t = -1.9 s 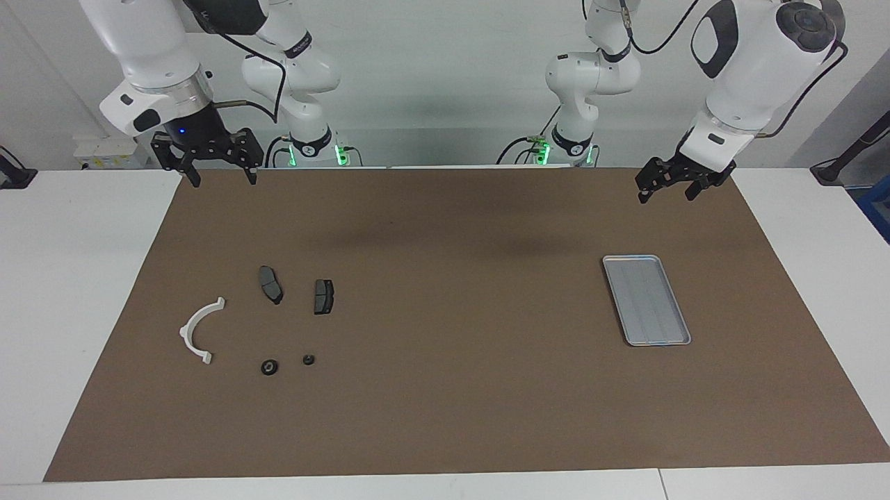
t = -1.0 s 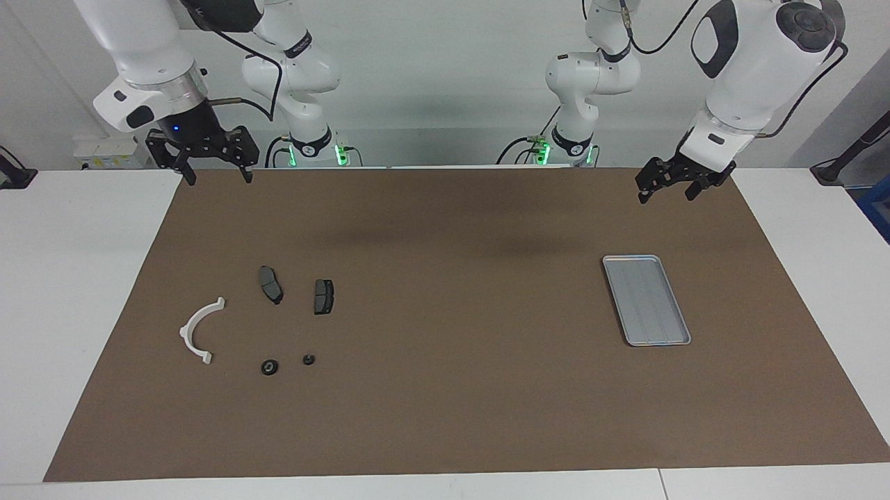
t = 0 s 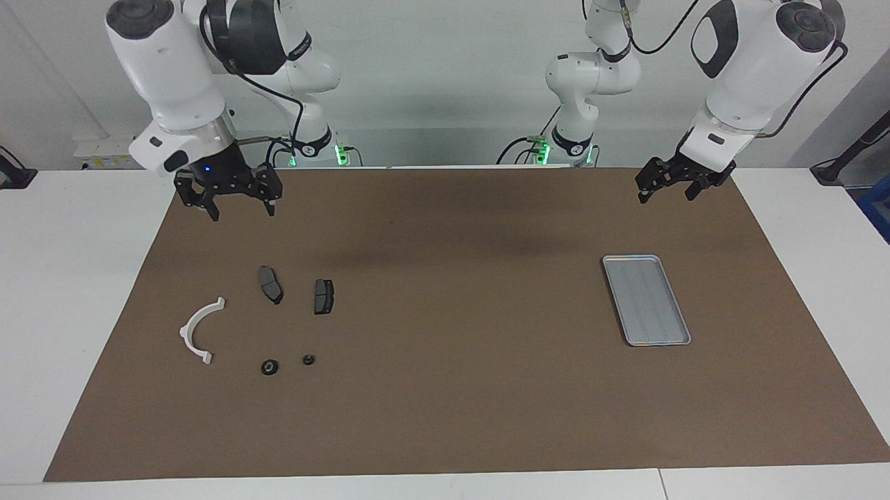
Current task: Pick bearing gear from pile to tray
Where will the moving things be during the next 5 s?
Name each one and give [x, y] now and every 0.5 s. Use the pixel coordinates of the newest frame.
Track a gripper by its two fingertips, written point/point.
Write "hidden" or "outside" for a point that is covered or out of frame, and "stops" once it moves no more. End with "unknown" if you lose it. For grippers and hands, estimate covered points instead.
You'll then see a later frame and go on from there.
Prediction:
small black bearing gear: [309, 360] [309, 360] [309, 360] [309, 360] [309, 360] [309, 360] [304, 361] [302, 361] [322, 338] [364, 288] [425, 252]
robot's right gripper: [222, 225]/[273, 221] [256, 295]/[302, 294] [278, 341]/[321, 339] [287, 362]/[327, 360] [286, 365]/[324, 363] [285, 357]/[323, 356] [294, 357]/[316, 357] [295, 358]/[306, 358] [293, 356]/[304, 356] [311, 298]/[324, 298] [433, 244]/[444, 247]

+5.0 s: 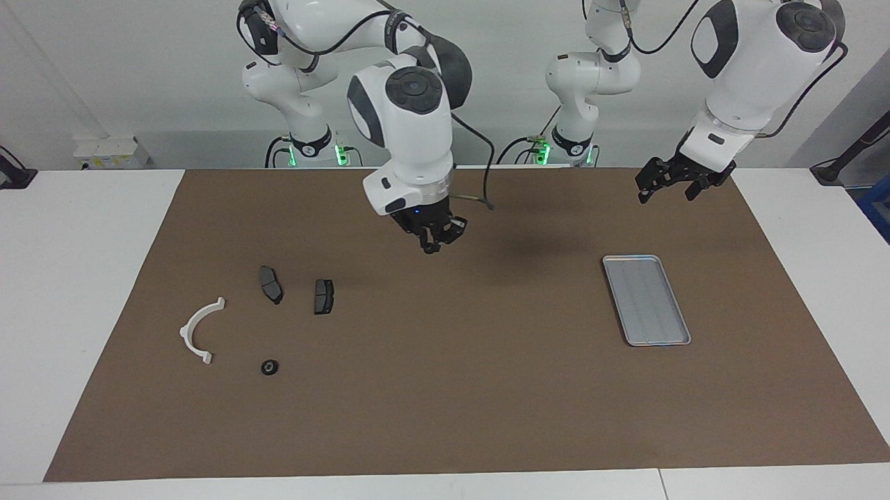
small black bearing gear: [431, 250] [472, 254] [496, 298] stops
robot's left gripper: [645, 200]/[688, 196] [645, 200]/[688, 196] [645, 200]/[688, 196] [645, 200]/[688, 196] [645, 200]/[688, 196] [645, 200]/[688, 196] [644, 199]/[688, 195] [633, 210]/[672, 199] [554, 245]/[586, 228] [488, 291]/[516, 271] [483, 311]/[510, 291]
robot's right gripper: [440, 243]/[451, 246] [485, 266]/[495, 270] [494, 297]/[502, 301] [489, 295]/[506, 303] [458, 286]/[493, 302] [340, 309]/[386, 311] [242, 334]/[291, 329] [233, 355]/[277, 353] [245, 366]/[287, 366] [249, 367]/[290, 368] [255, 368]/[285, 369]

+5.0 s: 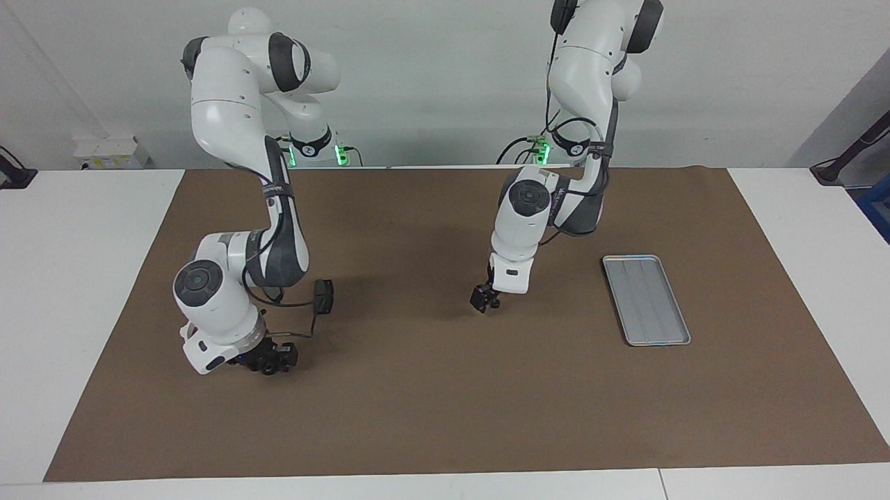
small black bearing gear: [495, 303] [495, 303] [495, 303] [491, 304] [534, 293] [599, 278] [631, 271] stops
larger black bearing gear: [270, 367] [270, 367] [270, 367] [262, 350] [272, 300] [371, 259] [454, 256] [486, 285] [487, 292] stops
robot's left gripper: [484, 311]/[510, 292] [481, 311]/[507, 292] [486, 310]/[498, 301] [490, 308]/[498, 302] [546, 293]/[555, 286] [628, 270]/[638, 266] [632, 277]/[643, 275] [637, 272]/[648, 272] [632, 273]/[642, 272] [629, 273]/[639, 272] [609, 280]/[640, 274]
robot's right gripper: [254, 367]/[286, 368] [261, 368]/[277, 369] [261, 368]/[277, 369] [254, 354]/[270, 355] [267, 291]/[285, 291] [397, 238]/[412, 243] [467, 252]/[480, 259] [479, 286]/[491, 293] [480, 292]/[491, 299] [457, 295]/[487, 313] [380, 303]/[419, 317]

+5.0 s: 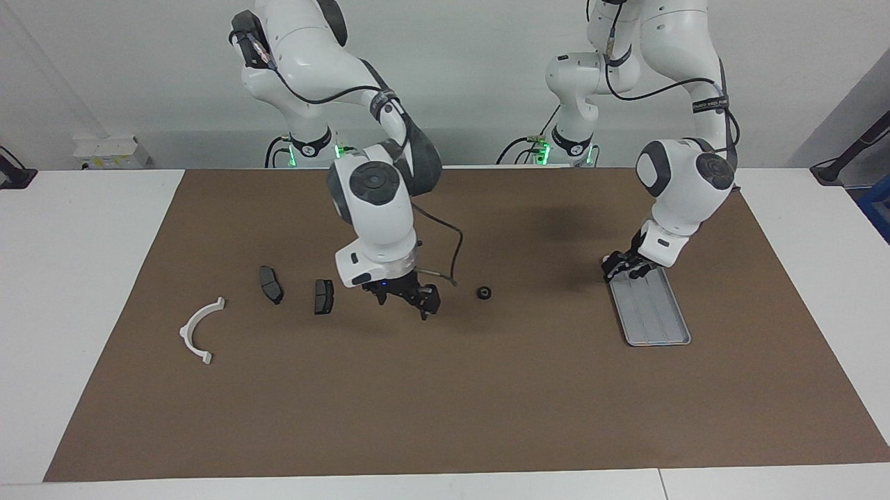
larger black bearing gear: [484, 292] [484, 292] [484, 292] [484, 292] [484, 292] [484, 292] [484, 292] [482, 294] [531, 298] [650, 304] [653, 310]
robot's left gripper: [612, 279]/[643, 273] [510, 288]/[539, 272] [487, 300]/[505, 287] [475, 294]/[493, 283] [475, 295]/[493, 284] [476, 297]/[494, 286] [477, 301]/[496, 290] [481, 300]/[492, 294] [534, 302]/[546, 296] [648, 308]/[661, 303] [652, 313]/[664, 309]
robot's right gripper: [385, 303]/[424, 317] [274, 318]/[321, 315] [206, 270]/[258, 264] [191, 198]/[244, 192] stops

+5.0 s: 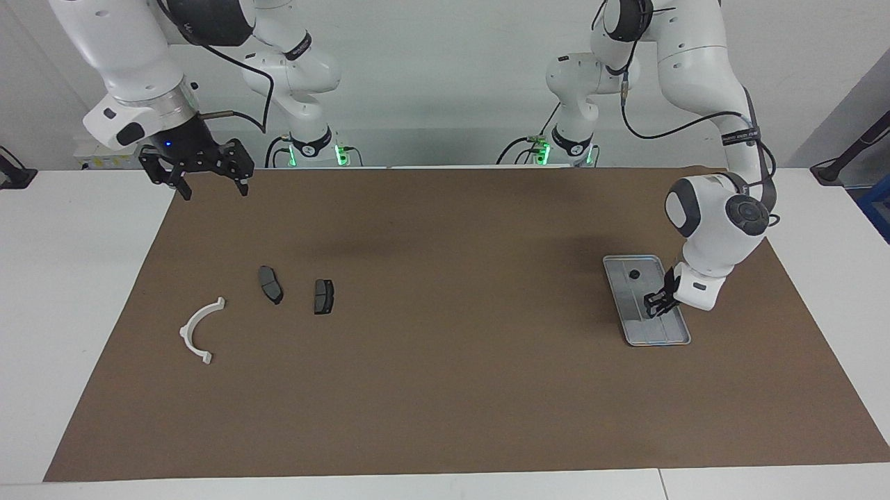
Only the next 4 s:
robot's left gripper: [653, 313]/[664, 309] [646, 311]/[657, 307] [647, 302]/[679, 290] [666, 237]/[700, 224] [668, 215]/[704, 203] [671, 209]/[707, 197] [669, 203]/[707, 192] stops

